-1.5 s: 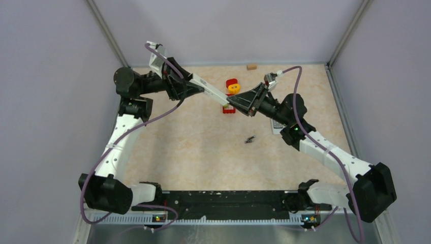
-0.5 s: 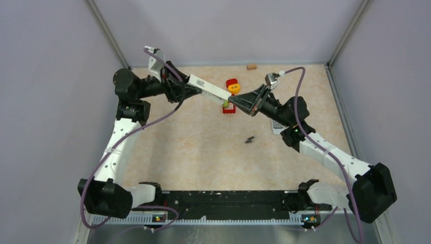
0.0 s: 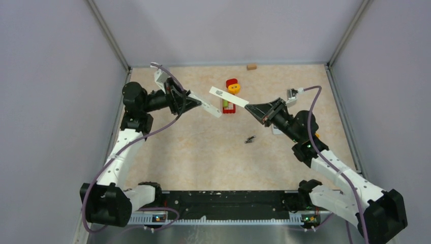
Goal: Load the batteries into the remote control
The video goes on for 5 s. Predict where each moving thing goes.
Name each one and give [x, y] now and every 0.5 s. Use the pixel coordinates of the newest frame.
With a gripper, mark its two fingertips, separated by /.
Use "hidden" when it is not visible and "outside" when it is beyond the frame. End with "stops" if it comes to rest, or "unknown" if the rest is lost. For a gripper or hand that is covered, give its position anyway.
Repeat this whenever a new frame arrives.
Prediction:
white remote control body: [205, 104] [206, 106] [208, 108] [210, 114] [213, 120] [209, 103] [209, 99] [206, 103] [201, 109] [202, 113] [200, 110]
white remote back cover: [229, 97] [243, 112] [256, 128] [257, 128] [257, 128] hidden hidden hidden [257, 128] stops
robot's left gripper: [199, 97]/[200, 101] [201, 97]/[202, 101] [203, 99]/[204, 103] [210, 110]/[210, 114] [211, 112]/[210, 118] [208, 93]/[215, 94] [206, 98]/[212, 94] [210, 99]/[212, 98] [199, 104]/[202, 103] [200, 109]/[203, 107] [201, 105]/[204, 104]
robot's right gripper: [247, 105]/[247, 105] [263, 126]/[263, 126] [260, 122]/[271, 127] [226, 123]/[230, 111] [215, 130]/[216, 126] [211, 113]/[214, 109] [211, 109]/[216, 106] [208, 113]/[216, 108] [241, 124]/[248, 125] [248, 134]/[256, 137] [249, 135]/[255, 138]

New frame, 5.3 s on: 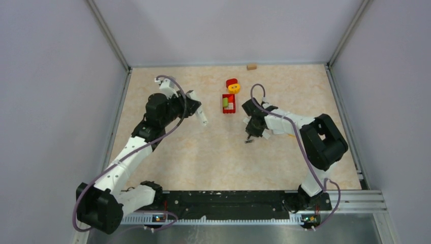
white remote control body: [198, 108] [202, 107] [217, 113] [218, 112] [219, 109] [217, 106] [216, 105] [216, 104] [216, 103] [215, 99] [212, 93]
small black battery: [250, 136] [248, 127] [236, 109] [226, 115] [220, 118] [220, 118] [220, 118] [220, 117] hidden [219, 107] [218, 105]
robot's left gripper: [196, 103]/[200, 103] [204, 102]/[207, 102] [218, 107]/[219, 108] [220, 105]/[221, 104] [220, 103]/[221, 102] [218, 100]/[219, 99] [217, 98]/[218, 98] [217, 98]/[218, 97] [217, 97]/[218, 96] [215, 93]/[216, 92] [212, 86]/[212, 85]
robot's right gripper: [250, 133]/[253, 134] [251, 125]/[251, 126] [237, 102]/[238, 102] [219, 114]/[219, 114] [218, 113]/[218, 113] [217, 114]/[221, 111] [217, 109]/[223, 106] [217, 112]/[219, 111] [215, 112]/[220, 110] [217, 106]/[232, 103] [220, 103]/[228, 113]

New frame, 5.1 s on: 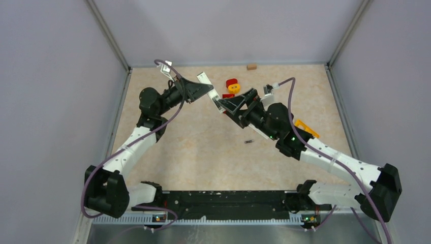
white remote control body: [211, 92] [211, 93] [212, 95] [212, 94] [210, 94] [201, 98] [192, 104] [194, 106] [193, 106] [193, 106] [197, 109]
small black battery: [218, 104] [218, 105] [218, 107] [217, 107] [215, 105] [206, 108] [197, 114] [198, 115] [198, 115] [197, 115] [202, 118]
robot's left gripper: [211, 86]/[212, 85] [212, 86]/[212, 86] [212, 88]/[213, 88] [211, 87]/[211, 86] [211, 87]/[211, 86] [197, 93]/[199, 92] [190, 100]/[192, 98] [192, 101]/[194, 99] stops
robot's right gripper: [219, 100]/[226, 110] [212, 99]/[218, 109] [211, 97]/[216, 106] [210, 100]/[212, 104] [211, 98]/[216, 105] [233, 117]/[244, 115] [245, 146]/[253, 137] [249, 145]/[253, 139] [250, 140]/[251, 139] [247, 140]/[249, 136] [246, 132]/[247, 132]

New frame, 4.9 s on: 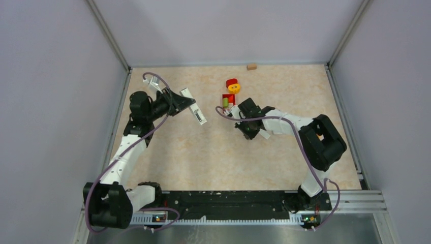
white remote control body: [193, 107] [209, 115] [210, 114] [211, 114] [211, 114] [211, 114] [212, 114] [214, 115] [214, 107] stops
small black battery: [198, 116] [212, 124] [214, 124] [215, 123] [215, 123] [215, 123] [215, 123] [217, 124] [216, 111] stops
small black battery: hidden hidden hidden [218, 123] [218, 123] hidden hidden [220, 123] [218, 110] stops
robot's left gripper: [192, 101]/[194, 100] [208, 110]/[209, 108] [212, 110]/[213, 108] [212, 110]/[213, 108] [212, 110]/[213, 108] [212, 110]/[213, 108] [212, 110]/[213, 108] [215, 112]/[215, 109] [215, 102]/[214, 98] stops
robot's right gripper: [248, 137]/[248, 136] [235, 114]/[235, 113] [220, 123]/[220, 123] [218, 123]/[219, 123] [219, 122]/[220, 122] [218, 126]/[220, 125] [216, 125]/[221, 123] [217, 112]/[228, 108] [226, 112]/[234, 109] [223, 110]/[230, 108] [219, 112]/[224, 111]

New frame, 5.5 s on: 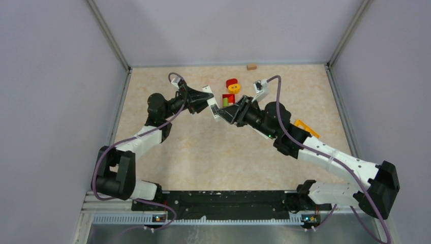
white remote control body: [212, 104] [209, 102] [208, 104] [206, 106] [205, 109] [212, 126] [220, 144] [224, 149] stops
small black battery: [213, 110] [209, 111] [209, 114] [209, 117] hidden hidden hidden hidden hidden [234, 153] [234, 153]
small black battery: [216, 109] [212, 111] hidden hidden hidden hidden hidden hidden hidden [234, 151] [234, 151]
robot's left gripper: [214, 98]/[213, 94] [213, 95]/[212, 92] [211, 95]/[211, 93] [206, 102]/[208, 99] [205, 103]/[207, 100] [183, 111]/[193, 100] [179, 123]/[189, 110] [181, 125]/[191, 112] [181, 125]/[191, 113] [183, 124]/[192, 112] [185, 122]/[194, 111]
robot's right gripper: [217, 110]/[221, 110] [214, 111]/[217, 112] [213, 115]/[222, 114] [200, 112]/[213, 106] [205, 115]/[209, 113] [221, 134]/[223, 129] [227, 149]/[228, 144] [231, 153]/[232, 149] [234, 152]/[236, 143] [248, 129]/[258, 121] [251, 128]/[256, 124]

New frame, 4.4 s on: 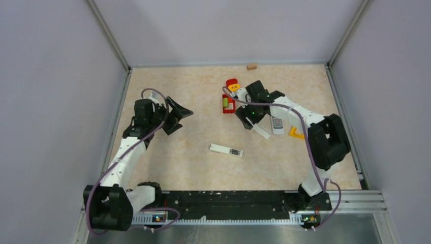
white remote back cover: [257, 128] [257, 128] [257, 129] [253, 133] [243, 136] [239, 137] [238, 135] [234, 117] [232, 108] [227, 116] [224, 144]
robot's left gripper: [182, 124]/[192, 112] [185, 123]/[194, 112] [194, 125]/[203, 114] [209, 123]/[218, 114] [220, 126]/[226, 121] [226, 129]/[230, 125] [229, 127]/[229, 127] [221, 108]/[221, 108] [218, 102]/[218, 102] [207, 114]/[215, 106] [199, 143]/[205, 138]
robot's right gripper: [245, 128]/[254, 119] [249, 128]/[256, 123] [252, 127]/[255, 124] [248, 131]/[251, 128] [236, 135]/[239, 132] [233, 136]/[235, 133] [230, 138]/[237, 129] [242, 117]/[253, 120] [244, 110]/[245, 112] [240, 117]/[240, 117] [233, 144]/[234, 144]

